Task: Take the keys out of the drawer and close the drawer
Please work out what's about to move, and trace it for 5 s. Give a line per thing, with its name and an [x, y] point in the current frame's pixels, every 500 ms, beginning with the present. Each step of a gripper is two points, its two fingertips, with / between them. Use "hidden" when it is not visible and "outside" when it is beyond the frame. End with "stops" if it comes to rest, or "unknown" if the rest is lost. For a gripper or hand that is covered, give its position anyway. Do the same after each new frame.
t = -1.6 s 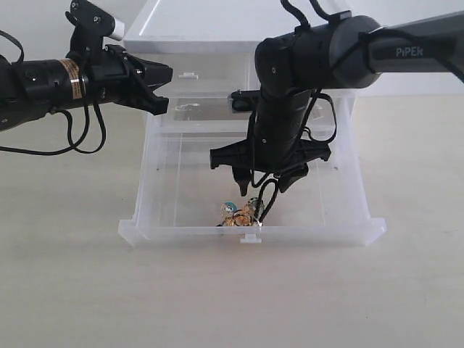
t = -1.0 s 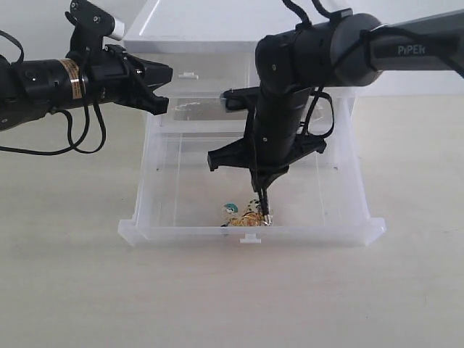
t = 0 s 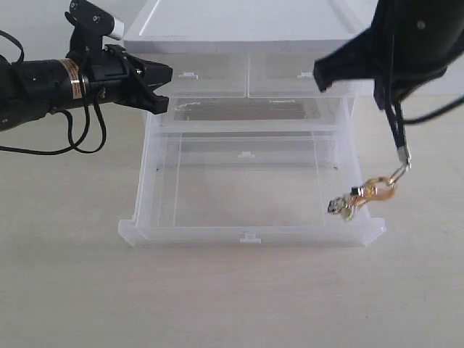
keychain with gold rings and black loop: [376, 175] [356, 236] [337, 296] [334, 308] stops
wide translucent plastic drawer: [250, 183] [250, 183] [250, 183] [250, 183] [250, 183] [250, 183] [250, 183] [250, 183] [248, 171] [243, 149] [245, 139]
robot's left gripper: [166, 71]/[167, 72] [166, 71]/[167, 72] [166, 71]/[167, 72] [166, 71]/[167, 72] [166, 71]/[168, 72] [166, 72]/[168, 73] [166, 72]/[168, 73] [166, 72]/[168, 73] [166, 72]/[168, 73] [166, 71]/[168, 72] [163, 61]/[165, 62]
robot's right gripper: [379, 102]/[380, 102] [334, 201]/[335, 201] [290, 230]/[329, 219] [279, 243]/[279, 243] [273, 262]/[273, 262] [276, 272]/[281, 268] [302, 270]/[316, 225] [297, 258]/[303, 228] [287, 234]/[288, 227] [277, 165]/[279, 158] [287, 138]/[289, 131]

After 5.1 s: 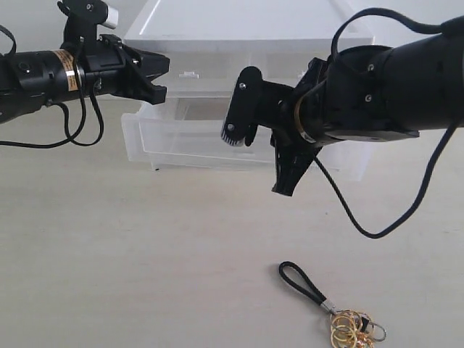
wide translucent plastic drawer: [245, 137] [246, 129] [248, 121] [248, 122] [248, 123] [247, 127] [246, 131] [245, 133] [245, 130] [246, 124] [246, 124]
robot's left gripper: [163, 61]/[165, 62] [163, 60]/[164, 61] [161, 49]/[163, 50] [161, 46]/[163, 47] [163, 53]/[164, 54] [166, 63]/[167, 63] stops
robot's right gripper: [286, 135]/[289, 128] [284, 116]/[286, 111] [299, 103]/[316, 70] [301, 104]/[321, 70] [308, 119]/[339, 84] [322, 94]/[332, 84] [314, 136]/[314, 135] [321, 162]/[322, 162] [315, 157]/[316, 157] [304, 150]/[305, 150] [317, 153]/[317, 153]

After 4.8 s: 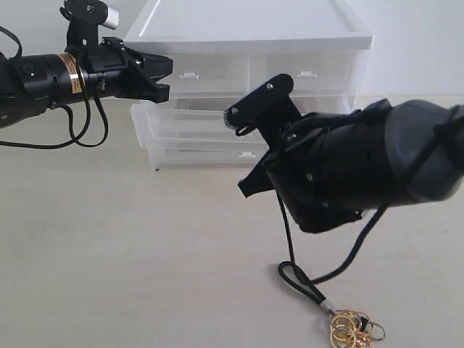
robot's left gripper: [166, 64]/[168, 64] [166, 64]/[168, 64] [166, 63]/[168, 64] [148, 67]/[150, 67] [144, 98]/[146, 98] [176, 147]/[178, 148] [182, 155]/[184, 156] [191, 141]/[192, 141] [203, 137]/[204, 138] [203, 139]/[204, 140] [205, 125]/[207, 126]
robot's right gripper: [297, 149]/[298, 149] [352, 137]/[352, 137] [355, 149]/[356, 149] [349, 135]/[350, 135] [347, 138]/[347, 138] [343, 137]/[343, 137] [352, 150]/[353, 149] [330, 144]/[331, 144] [302, 144]/[303, 144] [345, 150]/[345, 150] [342, 133]/[342, 133]

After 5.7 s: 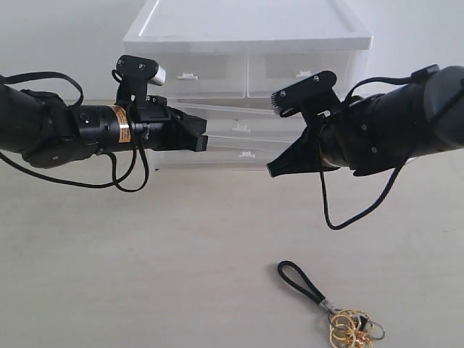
robot's left gripper: [204, 125]/[206, 126] [200, 123]/[202, 123] [200, 123]/[202, 123] [200, 123]/[202, 123] [202, 121]/[204, 122] [207, 111]/[209, 112] [202, 86]/[204, 86] [184, 78]/[186, 78] [167, 65]/[169, 66] [180, 74]/[182, 75] [181, 74]/[182, 75]
robot's right gripper: [315, 147]/[315, 147] [344, 126]/[345, 126] [365, 114]/[365, 114] [371, 130]/[371, 130] [346, 128]/[346, 127] [362, 110]/[362, 110] [317, 109]/[318, 109] [263, 111]/[282, 93] [255, 116]/[271, 97] [263, 128]/[272, 114] [266, 123]/[273, 112]

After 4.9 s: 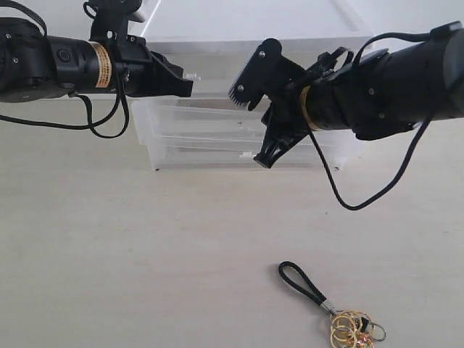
wide translucent plastic drawer: [246, 123] [247, 133] [249, 135] [249, 136] [249, 136] [249, 136] [250, 134] [250, 125] [249, 117] stops
robot's left gripper: [181, 74]/[182, 75] [181, 73]/[183, 74] [182, 74]/[184, 74] [169, 59]/[171, 60] [173, 129]/[175, 130] [180, 161]/[182, 161] [181, 164]/[183, 165] [195, 148]/[197, 149] [190, 131]/[192, 132] [190, 121]/[192, 122] [134, 110]/[137, 110]
robot's right gripper: [262, 121]/[269, 110] [273, 135]/[280, 123] [277, 108]/[307, 79] [322, 75]/[322, 75] [341, 144]/[342, 144] [359, 179]/[360, 179] [341, 153]/[342, 153] [347, 139]/[348, 139] [340, 112]/[341, 112] [350, 127]/[350, 127] [352, 135]/[353, 135]

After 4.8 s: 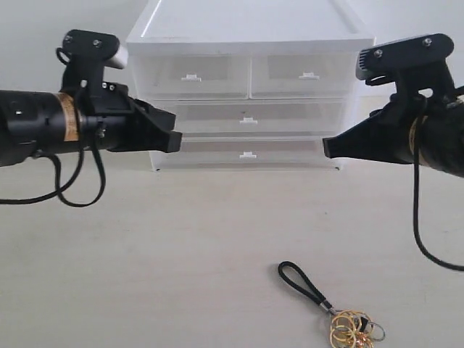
robot's left gripper: [172, 120]/[174, 121] [39, 178]/[42, 178] [33, 180]/[35, 180] stops
robot's right gripper: [369, 130]/[369, 130] [343, 194]/[343, 194] [348, 188]/[349, 188] [349, 188]/[350, 187] [388, 168]/[388, 167] outside outside outside outside outside outside

